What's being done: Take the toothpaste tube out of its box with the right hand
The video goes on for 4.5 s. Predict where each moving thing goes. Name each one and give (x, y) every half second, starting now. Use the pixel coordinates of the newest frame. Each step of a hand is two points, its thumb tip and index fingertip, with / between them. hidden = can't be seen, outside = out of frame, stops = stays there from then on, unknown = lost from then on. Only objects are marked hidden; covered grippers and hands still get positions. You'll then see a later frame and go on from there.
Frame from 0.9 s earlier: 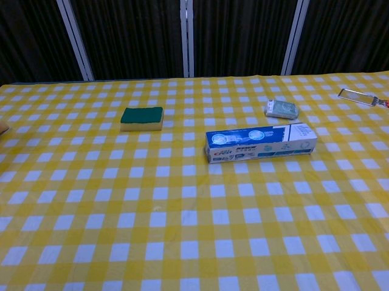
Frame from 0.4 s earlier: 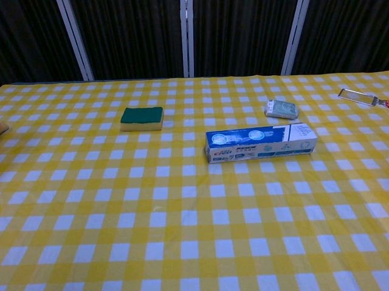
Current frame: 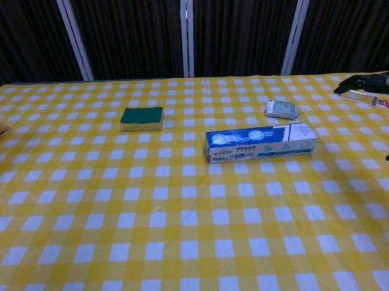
blue and white toothpaste box: (261, 143) (261, 143) (260, 144) (243, 107) (229, 47) (233, 15) (253, 41) (296, 127) (311, 160) (317, 161)
blue and white toothpaste tube: hidden hidden hidden hidden (274, 101) (266, 134) (252, 148) stops
five-fingered robot hand: (387, 159)/(334, 92) (301, 158)/(259, 109) (266, 155)/(242, 124) (244, 119)/(231, 85) (221, 51)/(221, 23) (220, 10)/(232, 0) (246, 48)/(248, 21) (302, 135)/(270, 104) (329, 156)/(275, 104) outside

